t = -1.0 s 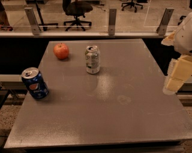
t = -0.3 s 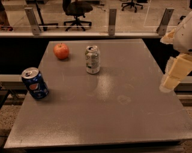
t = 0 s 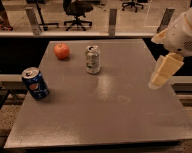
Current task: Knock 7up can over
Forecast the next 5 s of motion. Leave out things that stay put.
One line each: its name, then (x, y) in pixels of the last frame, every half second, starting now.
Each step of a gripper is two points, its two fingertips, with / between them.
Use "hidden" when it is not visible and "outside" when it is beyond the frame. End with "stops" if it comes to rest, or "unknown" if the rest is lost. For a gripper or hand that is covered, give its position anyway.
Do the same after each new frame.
silver and green 7up can: (93, 60) (93, 60) (93, 60) (93, 60) (93, 60) (93, 60) (93, 60) (93, 59) (92, 59) (97, 57) (101, 56)
robot gripper: (152, 87)/(152, 78) (136, 83)/(137, 74) (121, 78)/(122, 71) (112, 74)/(113, 66) (103, 72)/(104, 64) (97, 71)/(99, 62) (92, 69)/(95, 61) (89, 67)/(92, 59) (87, 62)/(90, 57) (92, 61)/(94, 56) (97, 61)/(98, 56)

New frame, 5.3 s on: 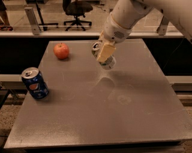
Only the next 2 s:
silver and green 7up can: (104, 55) (109, 60) (113, 66) (113, 73) (113, 76)
robot gripper: (100, 61)/(100, 55) (107, 67)/(107, 60) (113, 74)/(111, 66) (113, 81)/(111, 73) (113, 86)/(111, 78)

